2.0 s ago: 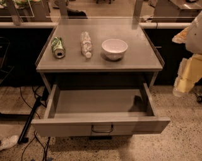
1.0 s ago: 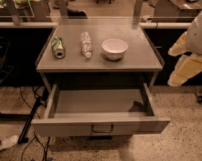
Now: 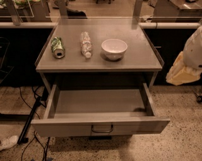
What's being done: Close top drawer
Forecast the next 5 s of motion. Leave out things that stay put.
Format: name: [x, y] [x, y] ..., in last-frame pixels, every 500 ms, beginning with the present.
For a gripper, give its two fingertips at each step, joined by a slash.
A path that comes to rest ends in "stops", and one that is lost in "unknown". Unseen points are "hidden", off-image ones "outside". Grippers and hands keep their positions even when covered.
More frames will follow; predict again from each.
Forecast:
gray top drawer with metal handle: [101, 104] [101, 104] [101, 104] [101, 104] [101, 104] [101, 104] [101, 104] [101, 104] [101, 103] [100, 92] [100, 92]
robot gripper with yellow fingers: [169, 81]/[167, 79] [166, 102]/[164, 98] [164, 109]/[163, 105] [155, 123]/[155, 119] [151, 128]/[151, 125] [149, 129]/[149, 125] [148, 129]/[148, 126] [148, 131]/[148, 125] [147, 136]/[148, 123] [149, 145]/[152, 110] [148, 141]/[150, 114]

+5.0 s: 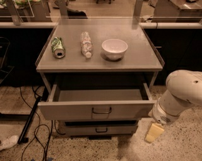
gray top drawer with metal handle: [100, 92] [100, 92] [100, 92] [100, 92] [100, 92] [100, 91] [100, 91] [100, 90] [100, 86] [100, 82] [100, 82]
robot gripper with yellow fingers: [148, 141]/[150, 114] [147, 130]/[147, 121] [144, 123]/[144, 120] [139, 118]/[140, 115] [135, 114]/[135, 111] [135, 113]/[136, 110] [135, 113]/[136, 110] [134, 117]/[136, 107] [134, 123]/[138, 99] [134, 124]/[139, 96] [135, 117]/[137, 104]

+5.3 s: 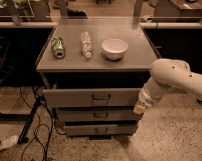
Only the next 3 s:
robot gripper with yellow fingers: [135, 112]/[136, 109] [133, 112]/[134, 109] [131, 111]/[131, 108] [130, 106]/[130, 103] [130, 99]/[130, 97] [130, 98]/[130, 95] [129, 97]/[130, 95]

